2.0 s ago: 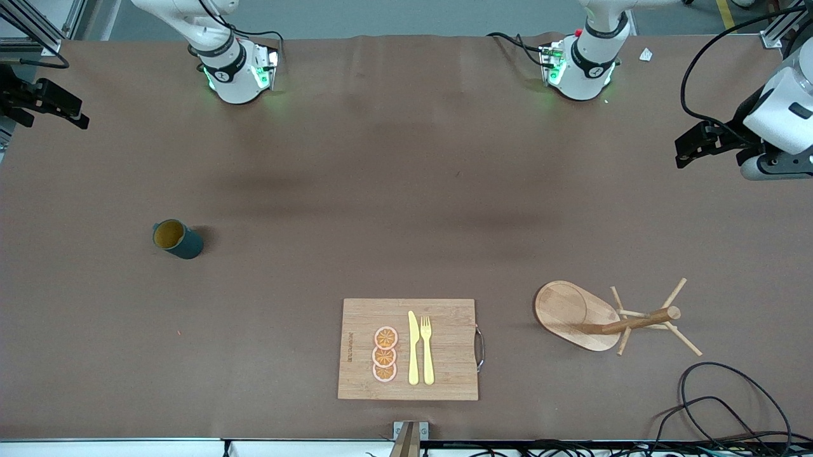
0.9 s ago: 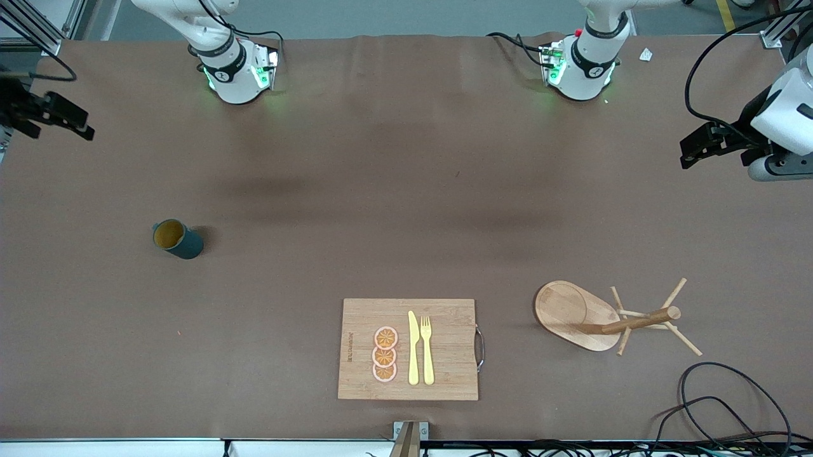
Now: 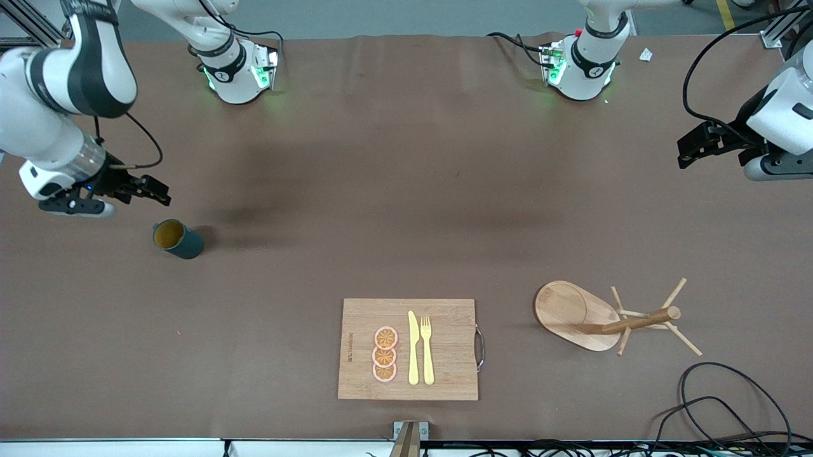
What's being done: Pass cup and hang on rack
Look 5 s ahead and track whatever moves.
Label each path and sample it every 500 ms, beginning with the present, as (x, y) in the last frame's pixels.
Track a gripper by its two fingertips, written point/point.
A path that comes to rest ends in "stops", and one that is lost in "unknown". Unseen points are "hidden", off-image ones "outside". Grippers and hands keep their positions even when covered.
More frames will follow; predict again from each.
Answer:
dark teal cup with yellow interior: (178, 239) (178, 239) (178, 239) (178, 239) (178, 239) (179, 240) (180, 241) (217, 223) (298, 213) (369, 204) (397, 201)
robot's right gripper: (130, 200)/(167, 202) (153, 224)/(186, 227) (163, 233)/(195, 237) (174, 234)/(200, 237) (184, 237)/(195, 239) (189, 241)/(191, 241) (188, 242)/(190, 242) (229, 227)/(230, 227) (297, 215)/(298, 216) (382, 209)/(383, 210) (405, 207)/(406, 208)

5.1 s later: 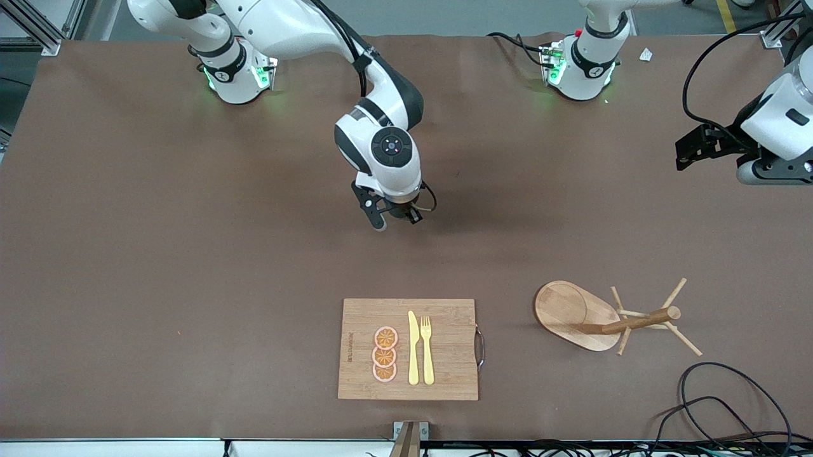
dark teal cup with yellow interior: (400, 201) (426, 190) (425, 199) (422, 209) stops
robot's left gripper: (680, 166)/(736, 167) (679, 166)/(735, 167) (679, 166)/(735, 167) (678, 166)/(734, 167) (681, 172)/(736, 172) (683, 170)/(743, 171) (664, 171)/(723, 177) (548, 197)/(599, 199) (439, 195)/(480, 187) (394, 179)/(427, 162) (395, 177)/(425, 162)
robot's right gripper: (406, 208)/(407, 209) (442, 194)/(443, 195) (437, 201)/(438, 202) (431, 217)/(432, 218) (428, 218)/(439, 227) (401, 219)/(427, 242) (313, 225)/(351, 240) (193, 216)/(236, 224) (98, 186)/(142, 188) (65, 154)/(112, 157) (74, 156)/(121, 158)

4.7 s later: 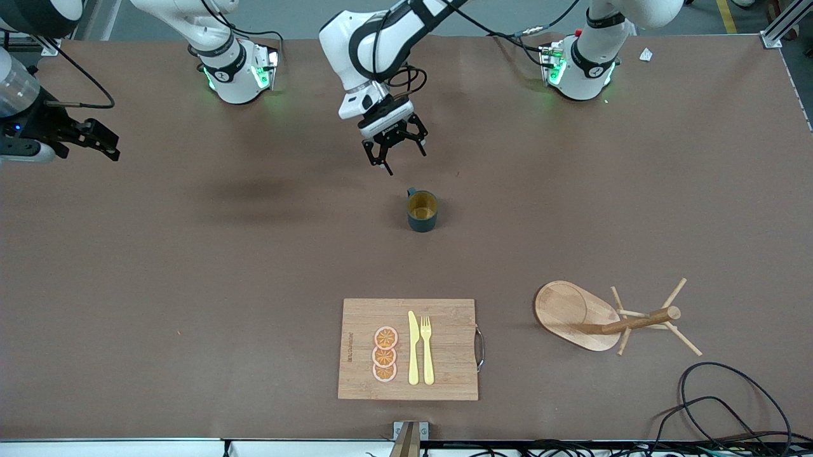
dark teal cup with yellow interior: (422, 211) (422, 211) (422, 211) (422, 211) (422, 211) (422, 211) (422, 211) (423, 215) (424, 227) (437, 230) (484, 252)
robot's left gripper: (393, 173)/(423, 155) (398, 190)/(426, 177) (396, 198)/(418, 190) (399, 200)/(419, 192) (400, 198)/(420, 190) (402, 201)/(420, 193) (402, 203)/(419, 196) (411, 205)/(417, 202) (409, 218)/(415, 215) (414, 219)/(421, 214) (467, 241)/(472, 233)
robot's right gripper: (68, 154)/(115, 157) (74, 155)/(120, 157) (74, 154)/(120, 156) (74, 153)/(120, 154) (68, 153)/(115, 154) (65, 153)/(112, 153) (64, 153)/(111, 152) (58, 152)/(106, 151) (46, 143)/(98, 141) (52, 142)/(104, 140) (51, 130)/(103, 129)

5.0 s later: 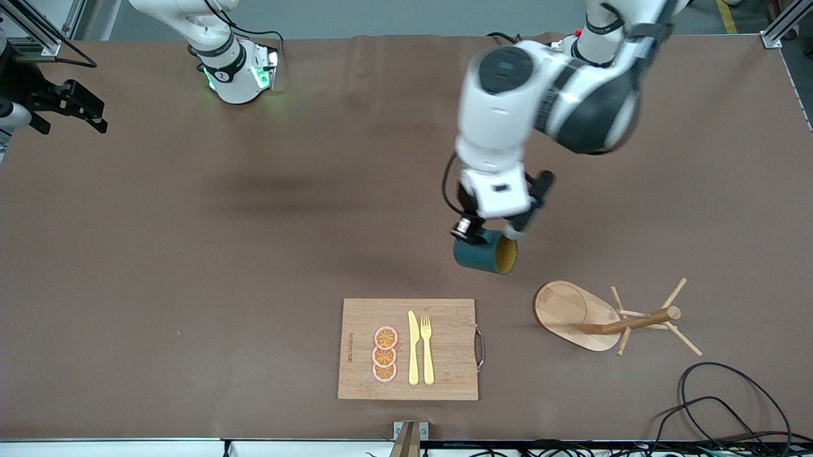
dark teal cup with yellow interior: (485, 253) (530, 281) (547, 288) (563, 295) (580, 297) (593, 299) (604, 302) (611, 304) (612, 305) (617, 307) (619, 310)
robot's left gripper: (468, 241)/(473, 233) (532, 281)/(532, 271) (555, 293)/(554, 283) (572, 300)/(571, 290) (594, 301)/(592, 291) (608, 303)/(606, 293) (622, 306)/(619, 295) (628, 307)/(626, 297) (625, 307)/(623, 297) (636, 309)/(633, 299) (636, 310)/(633, 300)
robot's right gripper: (51, 130)/(103, 129) (47, 114)/(100, 113) (49, 114)/(103, 113) (50, 114)/(103, 112) (55, 112)/(109, 109) (55, 107)/(109, 104) stops

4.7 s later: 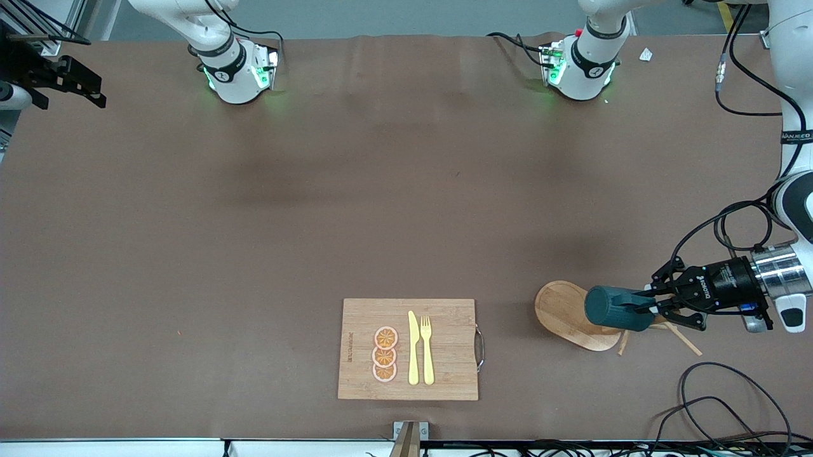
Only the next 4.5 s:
robot's left gripper: (636, 310)/(633, 300) (636, 310)/(633, 300) (645, 316)/(637, 288) (644, 280)/(645, 239) (645, 219)/(676, 190) (677, 203)/(728, 196) (675, 196)/(727, 192) (667, 163)/(724, 159) (656, 147)/(711, 144) (666, 148)/(720, 143)
robot's right gripper: (50, 105)/(103, 103) (50, 105)/(103, 103) (50, 105)/(103, 103) (45, 106)/(99, 104) (37, 120)/(92, 119) (39, 122)/(94, 121) (36, 121)/(91, 119) stops

